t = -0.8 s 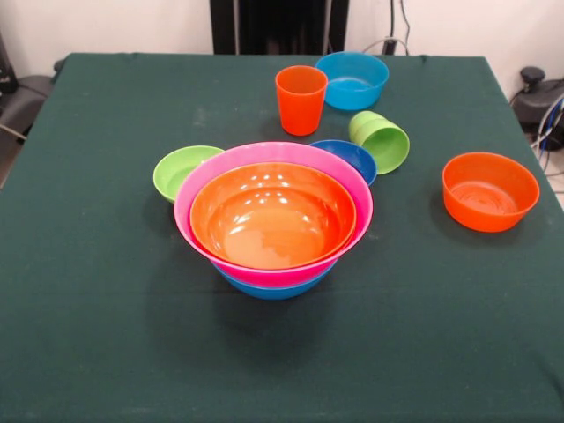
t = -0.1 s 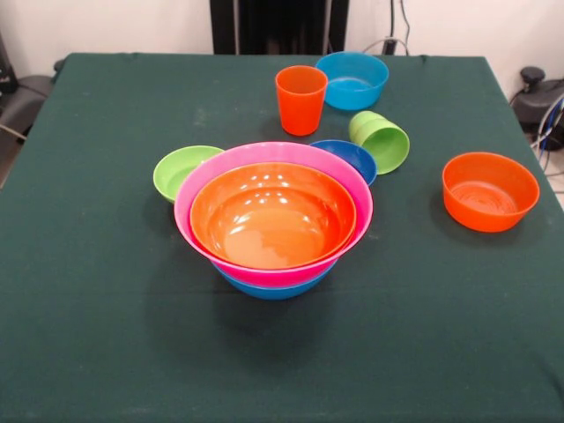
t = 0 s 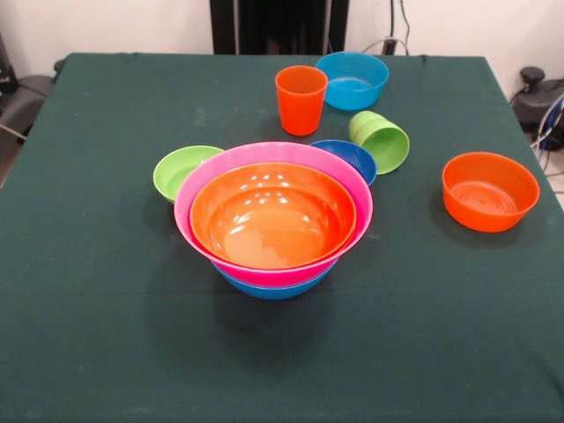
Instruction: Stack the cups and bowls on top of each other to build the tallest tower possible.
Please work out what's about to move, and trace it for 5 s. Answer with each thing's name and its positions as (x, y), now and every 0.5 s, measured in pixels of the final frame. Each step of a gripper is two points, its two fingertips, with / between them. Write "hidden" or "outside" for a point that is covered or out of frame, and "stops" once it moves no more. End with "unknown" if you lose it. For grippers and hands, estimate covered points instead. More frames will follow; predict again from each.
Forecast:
gripper: outside outside outside outside outside outside (210, 6)/outside (228, 27)/(188, 22) (252, 58)/(213, 53) (263, 115)/(222, 111) (241, 167)/(196, 160)

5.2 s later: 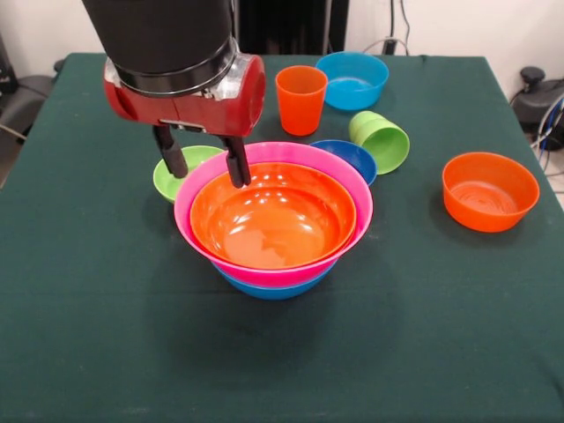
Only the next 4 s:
gripper: (237, 182)/(192, 175) (252, 157)/(205, 152) (328, 0)/outside outside outside outside outside (335, 24)/(295, 24) (341, 50)/(304, 50)

